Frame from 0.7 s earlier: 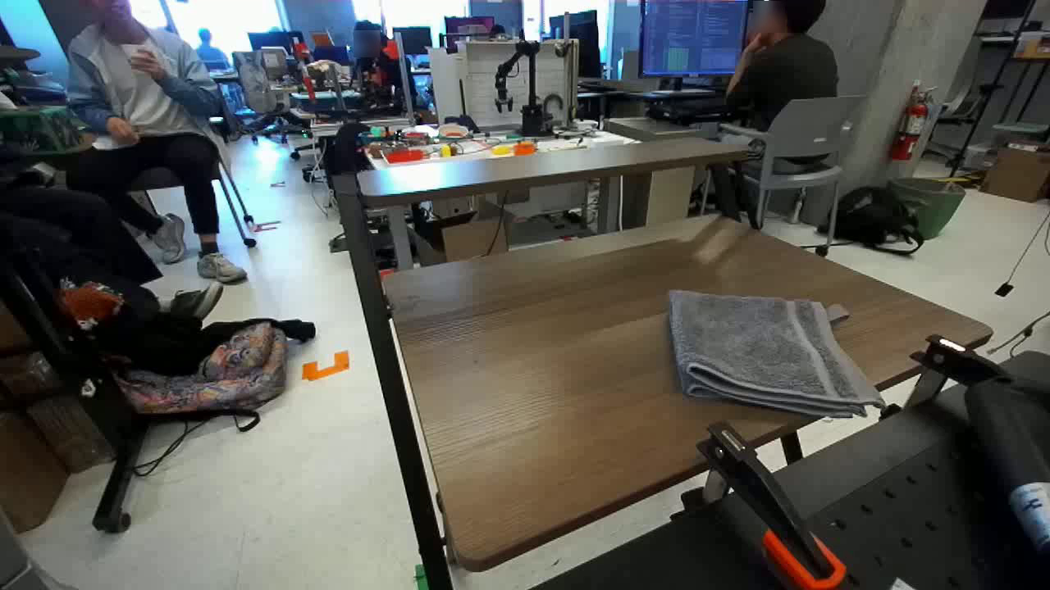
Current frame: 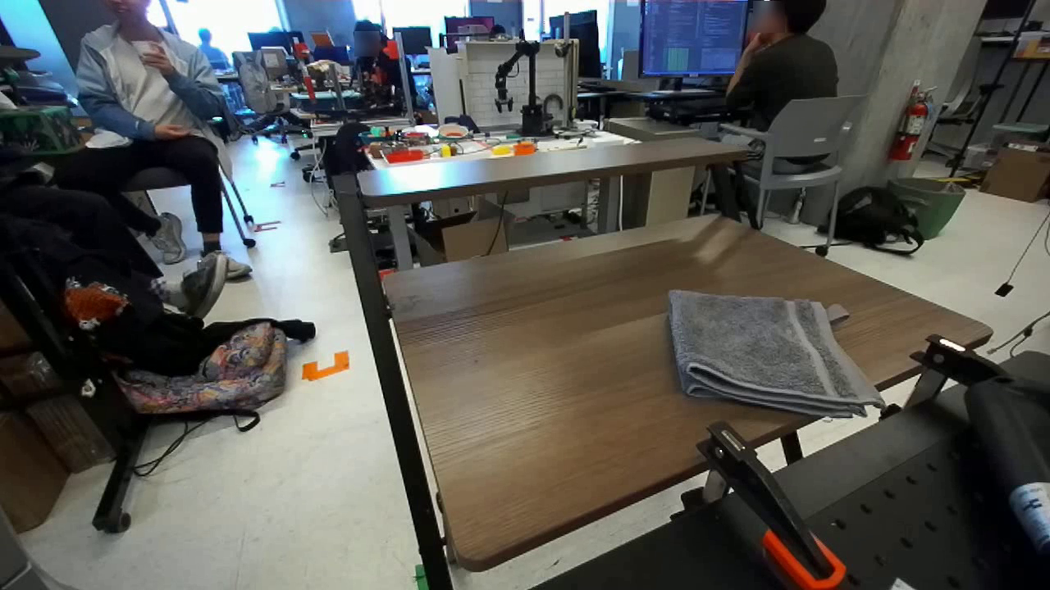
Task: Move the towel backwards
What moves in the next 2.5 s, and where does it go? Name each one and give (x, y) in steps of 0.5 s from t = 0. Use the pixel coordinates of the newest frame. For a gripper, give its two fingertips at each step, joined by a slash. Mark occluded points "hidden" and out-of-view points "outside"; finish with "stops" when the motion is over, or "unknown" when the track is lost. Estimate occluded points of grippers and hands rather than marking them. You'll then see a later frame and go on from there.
folded gray towel: (760, 351) (760, 351) (760, 351) (759, 348) (746, 315) (733, 282)
black robot gripper: outside (863, 162)/(906, 149) (827, 261)/(873, 238) (774, 397)/(827, 360) (751, 352)/(804, 324) (727, 308)/(781, 289)

